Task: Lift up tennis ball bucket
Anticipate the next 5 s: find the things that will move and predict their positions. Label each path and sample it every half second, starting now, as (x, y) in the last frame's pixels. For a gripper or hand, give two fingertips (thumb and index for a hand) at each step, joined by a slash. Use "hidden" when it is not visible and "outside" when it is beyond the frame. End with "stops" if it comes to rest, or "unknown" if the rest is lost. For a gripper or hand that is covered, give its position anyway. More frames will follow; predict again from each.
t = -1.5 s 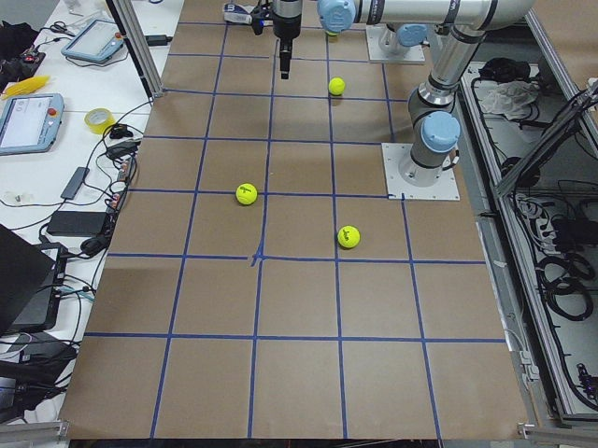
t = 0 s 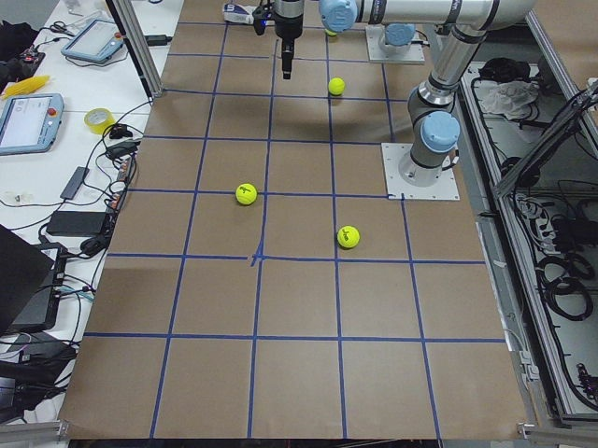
clear tennis ball can: (241, 14) (243, 14) (244, 15) (247, 18) (250, 25) (253, 32) (256, 56) (259, 78) (261, 94) (264, 108) (270, 106)
robot's left gripper: (287, 80)/(288, 61) (288, 80)/(289, 62) (291, 81)/(292, 63) (292, 82)/(292, 64) (292, 82)/(292, 64) (291, 82)/(292, 64) (289, 87)/(288, 68) (289, 92)/(287, 73) stops
robot's right gripper: outside (224, 1)/outside (225, 15)/(229, 5) (226, 21)/(230, 11) (225, 14)/(226, 5) (232, 38)/(228, 30) (245, 73)/(235, 65) (255, 102)/(239, 96) (268, 117)/(250, 115) (274, 115)/(252, 113) (261, 74)/(239, 70)

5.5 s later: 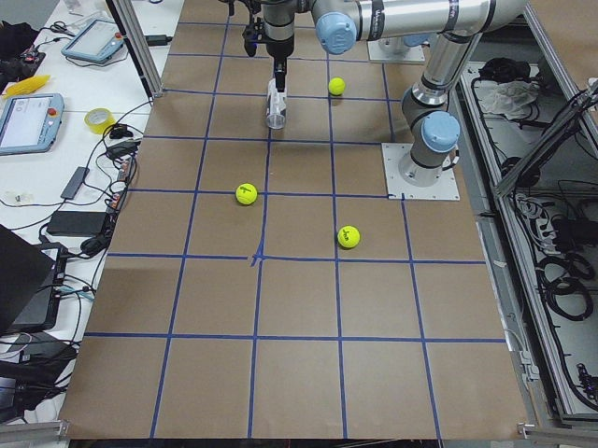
clear tennis ball can: (276, 104) (276, 104) (276, 104) (276, 104) (276, 104) (275, 103) (265, 92) (255, 80) (246, 73) (241, 79) (237, 86)
robot's left gripper: (281, 93)/(281, 70) (267, 103)/(268, 79) (260, 115)/(260, 91) (258, 120)/(257, 96) (264, 119)/(263, 96) (273, 121)/(271, 98) (276, 119)/(274, 98) (266, 101)/(265, 94) (243, 69)/(243, 68) (228, 67)/(228, 67) (229, 71)/(229, 70)
robot's right gripper: (252, 25)/(234, 17) outside outside outside outside stops

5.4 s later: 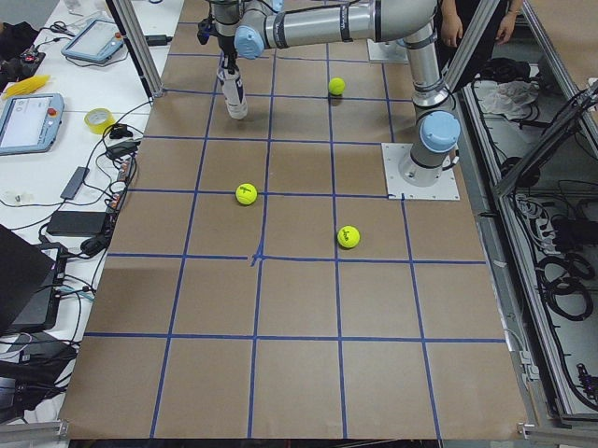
clear tennis ball can: (233, 91) (237, 93) (238, 93) (236, 91) (241, 94) (245, 97) (247, 96) stops
human hand on the left: (461, 38)/(455, 47) (461, 52)/(455, 59) (476, 75)/(470, 82) (502, 103)/(495, 110) (505, 138)/(496, 145) (506, 173)/(496, 180) outside outside outside outside outside
human hand on the right: (497, 37)/(500, 43) (501, 64)/(503, 71) (510, 80)/(509, 88) (521, 88)/(518, 98) (535, 141)/(533, 148) (549, 193)/(548, 200) outside outside outside outside outside
robot's left gripper: (232, 75)/(233, 74) (236, 77)/(236, 76) (238, 77)/(238, 75) (237, 78)/(242, 64) (239, 81)/(243, 67) (246, 79)/(246, 78) (249, 81)/(249, 80) (248, 85)/(251, 75) (247, 79)/(252, 62) (250, 55)/(254, 37) (261, 71)/(265, 53)

